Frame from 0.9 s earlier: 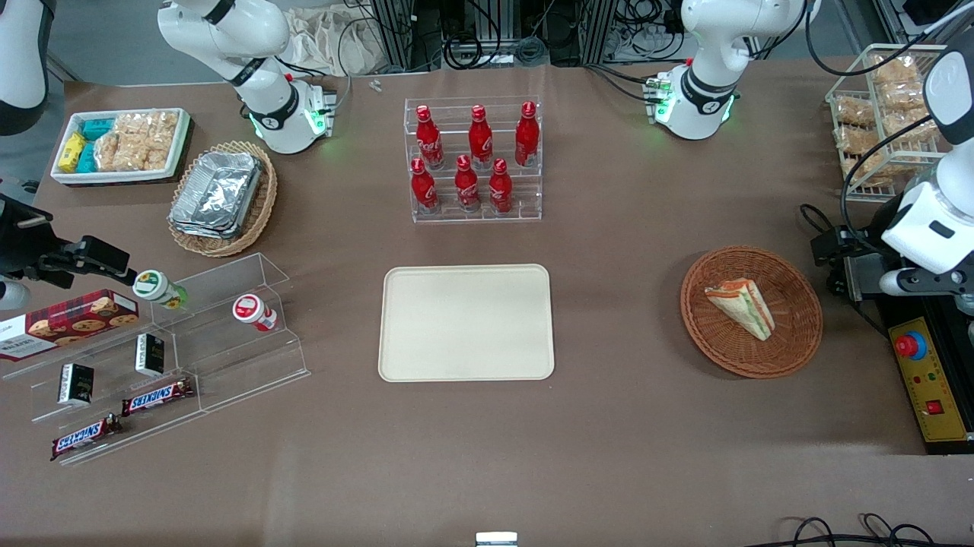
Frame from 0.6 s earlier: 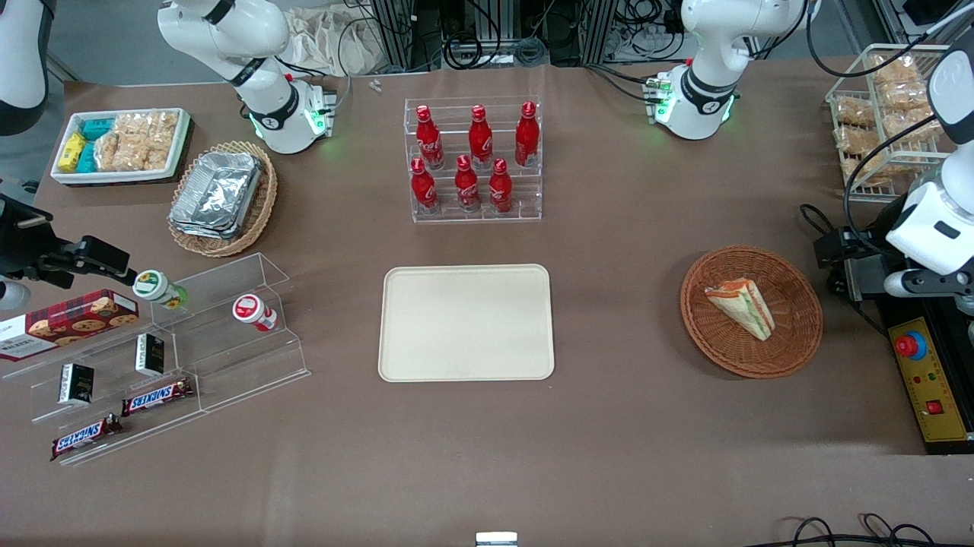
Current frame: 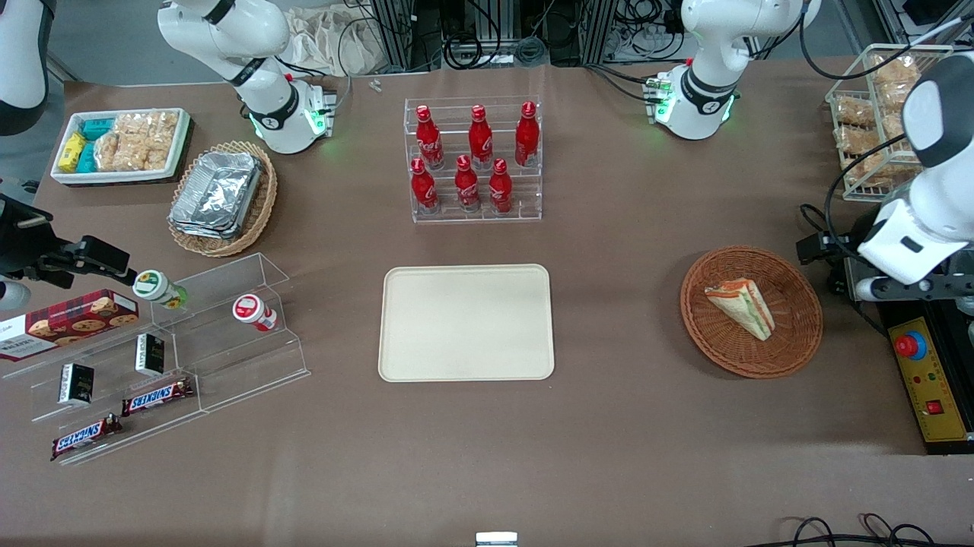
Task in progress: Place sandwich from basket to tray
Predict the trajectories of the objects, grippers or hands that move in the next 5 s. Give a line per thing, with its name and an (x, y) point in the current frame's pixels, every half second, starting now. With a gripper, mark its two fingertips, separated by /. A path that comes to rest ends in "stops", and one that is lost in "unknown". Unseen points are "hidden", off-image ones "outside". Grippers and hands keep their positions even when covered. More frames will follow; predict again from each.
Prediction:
wrapped triangular sandwich: (743, 305) (743, 305) (743, 305) (743, 305) (744, 305) (758, 292) (776, 281) (693, 277) (606, 280) (554, 300) (541, 310)
gripper: (801, 261)/(858, 258) (763, 282)/(807, 264) (743, 306)/(776, 281) (733, 315)/(761, 288) (737, 313)/(754, 295) (757, 294)/(763, 288) (778, 284)/(784, 277) (716, 278)/(726, 271) (598, 274)/(614, 268) (537, 299)/(551, 295) (518, 311)/(531, 310)

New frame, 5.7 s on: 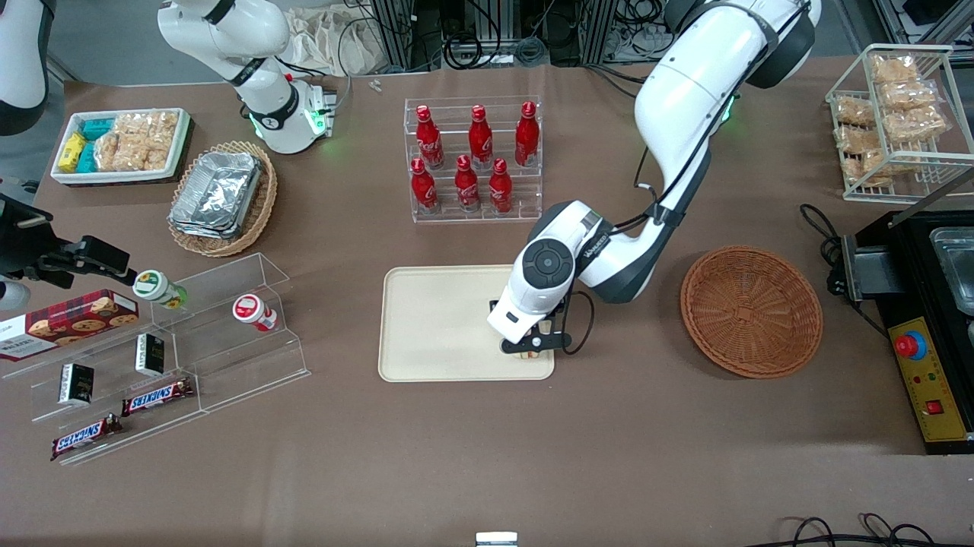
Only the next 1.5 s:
gripper: (506, 318)/(541, 314) (562, 301)/(609, 290) (710, 282)/(768, 278) (794, 264)/(857, 257)

